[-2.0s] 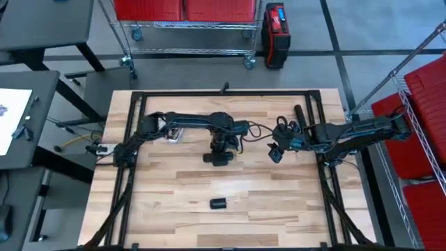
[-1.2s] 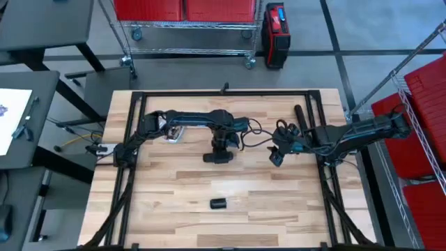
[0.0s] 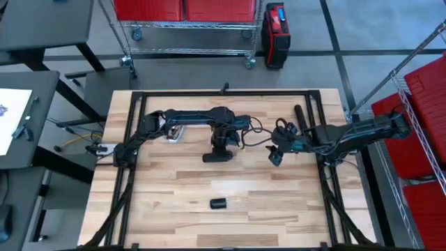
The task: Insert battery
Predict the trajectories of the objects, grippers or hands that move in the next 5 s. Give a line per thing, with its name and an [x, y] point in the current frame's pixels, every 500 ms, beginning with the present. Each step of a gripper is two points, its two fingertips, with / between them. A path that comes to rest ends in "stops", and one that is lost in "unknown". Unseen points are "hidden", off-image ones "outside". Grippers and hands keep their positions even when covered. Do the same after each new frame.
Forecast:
left gripper: [222, 155]/[222, 152] [219, 155]/[219, 152] [216, 156]/[216, 153] [215, 157]/[215, 154] [216, 157]/[215, 154] [218, 157]/[218, 154] [218, 155]/[217, 152] [201, 144]/[200, 142] [172, 124]/[170, 121] [159, 122]/[154, 119] [157, 123]/[151, 121]
right gripper: [266, 148]/[266, 146] [249, 153]/[249, 150] [237, 156]/[237, 152] [232, 158]/[232, 151] [231, 159]/[231, 151] [231, 159]/[231, 151] [231, 158]/[232, 151] [234, 150]/[234, 144] [239, 130]/[238, 127] [241, 125]/[241, 123] [242, 125]/[241, 123]

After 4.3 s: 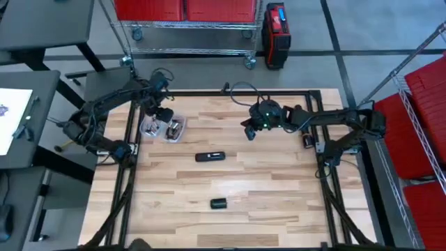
small battery: [152, 127] [152, 127] [152, 127] [152, 127] [154, 125] [156, 121] [163, 114] [187, 106] [213, 105] [222, 108] [224, 111]
left gripper: [160, 121]/[155, 119] [158, 123]/[152, 121] [156, 126]/[150, 124] [155, 127]/[150, 126] [155, 125]/[151, 124] [158, 121]/[154, 120] [164, 114]/[161, 112] [187, 107]/[187, 104] [212, 107]/[213, 104] [222, 110]/[222, 107] [224, 113]/[223, 111]
right gripper: [241, 125]/[240, 123] [242, 125]/[241, 123] [243, 126]/[242, 124] [243, 126]/[242, 124] [243, 126]/[242, 124] [243, 126]/[242, 124] [242, 125]/[242, 123] [233, 121]/[234, 118] [225, 117]/[226, 111] [223, 116]/[224, 108] [222, 116]/[223, 109]

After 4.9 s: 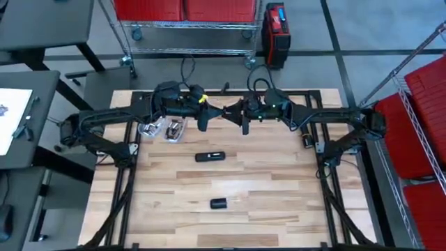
small battery: [224, 110] [226, 113] [228, 119] [223, 125] [221, 124] [224, 124] stops
left gripper: [224, 113]/[224, 110] [223, 116]/[223, 112] [224, 119]/[222, 113] [225, 123]/[224, 115] [226, 125]/[227, 118] stops
right gripper: [222, 116]/[223, 108] [224, 118]/[225, 113] [226, 123]/[226, 120] [222, 129]/[222, 126] [219, 128]/[219, 125] [224, 128]/[224, 125] stops

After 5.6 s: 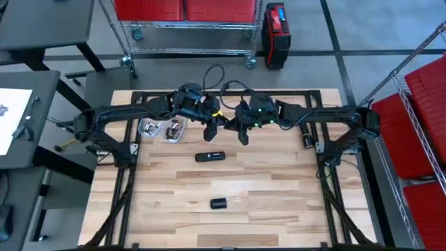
small battery: [225, 124] [217, 126] [213, 143] [214, 154] [214, 157] [214, 157] hidden hidden hidden hidden hidden
left gripper: [228, 124]/[229, 121] [218, 128]/[219, 125] [214, 145]/[214, 142] [214, 155]/[215, 152] [215, 158]/[216, 155] [215, 158]/[215, 155] [214, 159]/[215, 155] [214, 159]/[215, 155] [213, 159]/[214, 154] [212, 160]/[212, 153] [211, 161]/[211, 152]
right gripper: [224, 128]/[224, 125] [233, 127]/[235, 121] [235, 139]/[236, 133] [236, 145]/[237, 138] stops

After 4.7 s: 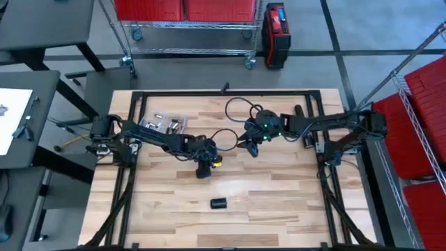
left gripper: [211, 160]/[212, 152] [210, 161]/[211, 151] [205, 155]/[206, 151] [204, 154]/[205, 152] [204, 156]/[205, 153] [205, 157]/[206, 154] [205, 158]/[206, 156] [207, 159]/[208, 156] [209, 159]/[210, 156] [203, 153]/[203, 150] [196, 153]/[196, 150]
right gripper: [236, 146]/[237, 139] [236, 146]/[237, 139] [232, 152]/[233, 145] [223, 158]/[225, 153] [220, 162]/[222, 155] [220, 162]/[221, 155] [220, 162]/[221, 155] [220, 162]/[221, 155] [221, 161]/[222, 153] [226, 152]/[227, 147] [230, 153]/[231, 149]

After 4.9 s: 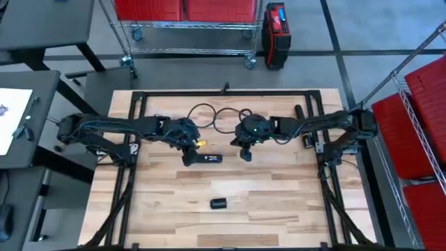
black battery cover: [218, 204] [218, 204] [218, 204] [218, 203] [206, 181] [222, 125] [219, 135] [217, 149] [207, 150] [201, 151] [205, 147]
left gripper: [198, 149]/[198, 146] [190, 171]/[190, 167] [178, 191]/[180, 181] [178, 191]/[180, 181] [179, 191]/[182, 180] [205, 162]/[206, 153] [213, 145]/[214, 136] [206, 165]/[212, 151] [207, 162]/[213, 148] [207, 159]/[211, 149] [211, 151]/[213, 146]
right gripper: [230, 144]/[231, 142] [232, 188]/[231, 176] [220, 209]/[219, 196] [219, 207]/[219, 199] [208, 183]/[208, 179] [225, 133]/[226, 130] [222, 144]/[222, 139] [221, 157]/[220, 153] [211, 159]/[211, 154] [205, 160]/[206, 155] [208, 158]/[210, 150]

